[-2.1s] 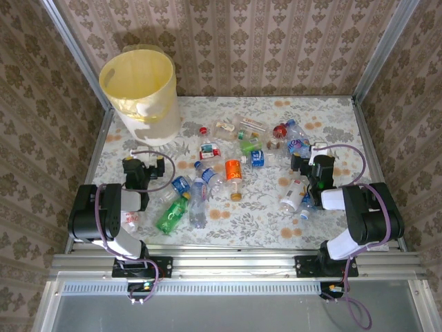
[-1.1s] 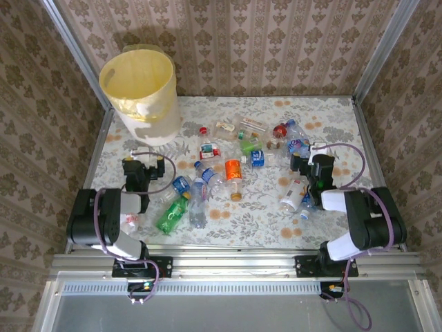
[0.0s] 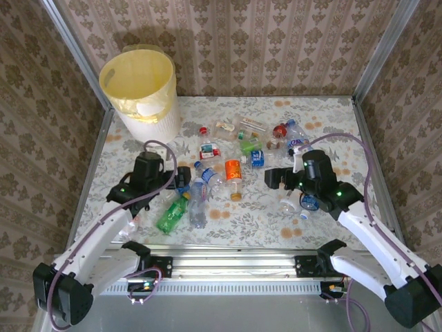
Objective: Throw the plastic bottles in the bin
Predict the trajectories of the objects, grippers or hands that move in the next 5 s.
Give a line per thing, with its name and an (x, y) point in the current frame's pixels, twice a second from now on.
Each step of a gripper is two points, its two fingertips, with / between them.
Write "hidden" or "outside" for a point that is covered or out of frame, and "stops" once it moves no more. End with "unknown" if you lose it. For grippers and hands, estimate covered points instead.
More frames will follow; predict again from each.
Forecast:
orange-label bottle: (234, 178) (234, 178) (234, 178) (234, 178) (236, 173) (241, 161) (241, 156) (237, 160) (199, 135) (130, 92) (123, 79)
robot's left gripper: (161, 171)/(186, 170) (170, 170)/(194, 173) (166, 168)/(191, 171) (165, 169)/(189, 172) (177, 164)/(200, 167) (213, 154)/(231, 156) (229, 154)/(246, 156) (236, 152)/(245, 153) (214, 137)/(223, 137) (99, 75)/(114, 73) (101, 61)/(115, 58)
robot's right gripper: (267, 173)/(290, 169) (241, 198)/(259, 194) (230, 197)/(247, 193) (233, 195)/(244, 193) (238, 194)/(246, 192) (243, 178)/(251, 175) (239, 179)/(246, 176) (238, 184)/(245, 181) (233, 186)/(252, 176) (237, 184)/(257, 173) (239, 184)/(260, 173)

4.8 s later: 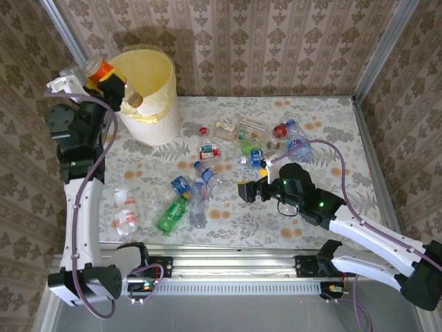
orange-label bottle: (113, 82) (139, 76) hidden hidden hidden hidden hidden hidden hidden hidden hidden
tall clear bottle with white cap: (198, 203) (198, 203) (198, 203) (198, 203) (198, 203) (198, 203) (198, 203) (199, 202) (200, 201) (202, 188) (197, 154)
small blue-label bottle with blue cap: (210, 177) (210, 177) (210, 177) (210, 177) (210, 177) (210, 177) (210, 177) (213, 175) (217, 172) stops
robot's left gripper: (100, 73)/(114, 70) (104, 46)/(128, 39) (87, 47)/(117, 44) (141, 112)/(167, 117) (180, 172)/(204, 177) (187, 206)/(210, 210) (190, 213)/(209, 216) (194, 212)/(210, 216) (198, 212)/(209, 215) (201, 200)/(212, 204) (195, 172)/(206, 176)
robot's right gripper: (239, 183)/(259, 172) (239, 184)/(259, 172) (239, 187)/(260, 177) (236, 188)/(257, 184) (236, 188)/(257, 183) (238, 187)/(259, 182) (241, 188)/(262, 183) (243, 191)/(264, 186) (244, 192)/(265, 187) (246, 192)/(266, 186) (249, 191)/(269, 185)

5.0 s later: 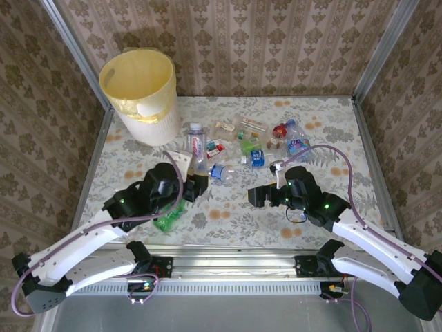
tall clear bottle with white cap: (197, 154) (173, 131) (151, 112) (131, 94) (116, 75) (111, 53) (126, 45) hidden hidden hidden hidden
robot's left gripper: (194, 171)/(206, 176) (174, 146)/(187, 150) (157, 131)/(171, 135) (129, 102)/(147, 106) (115, 78)/(133, 82) (115, 69)/(132, 71) (116, 72)/(140, 65) (81, 70)/(113, 64) (94, 123)/(124, 115) (107, 163)/(135, 153) (108, 178)/(137, 169)

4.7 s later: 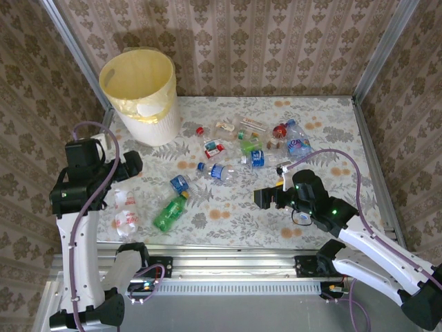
white bottle with red print and red cap: (126, 214) (126, 214) (126, 214) (126, 214) (126, 214) (126, 214) (125, 214) (124, 208) (129, 203) (134, 200) (135, 199)
robot's left gripper: (106, 169)/(134, 159) (115, 189)/(142, 179) (120, 203)/(146, 192) (121, 212)/(146, 197) (123, 224)/(144, 205) (122, 230)/(142, 210) (119, 224)/(137, 204) (119, 217)/(136, 200) (128, 208)/(138, 197) (131, 200)/(139, 192) (133, 199)/(141, 192)

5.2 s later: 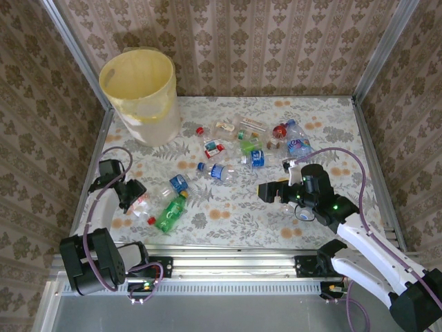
white bottle with red print and red cap: (135, 199) (132, 198) (132, 196) (134, 193) (135, 191) (133, 191) (134, 189) (138, 187) (139, 188) (140, 187) (142, 185)
robot's left gripper: (133, 199)/(141, 191) (129, 203)/(143, 190) (129, 200)/(141, 189) (128, 202)/(144, 186) (124, 207)/(141, 188) (130, 208)/(145, 191) (134, 201)/(143, 192) (136, 198)/(140, 193) (137, 198)/(140, 195) (137, 198)/(138, 197) (130, 192)/(135, 187)

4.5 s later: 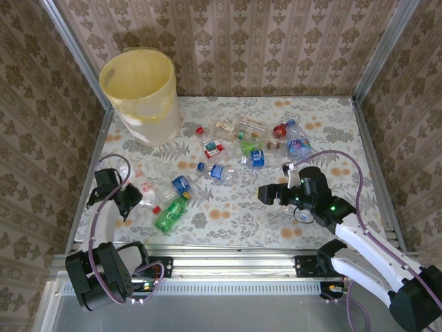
white bottle with red print and red cap: (139, 187) (142, 185) (145, 183) (143, 182) (136, 182) (132, 172) (125, 151) (123, 116) (111, 82) (104, 53) hidden
robot's left gripper: (137, 198)/(138, 196) (132, 190)/(135, 188) (127, 193)/(143, 177) (134, 189)/(148, 175) (137, 186)/(144, 179) (139, 178)/(144, 175) (135, 156)/(141, 154) (137, 120)/(143, 120) (128, 89)/(135, 89) (119, 62)/(127, 62) (120, 41)/(144, 33)

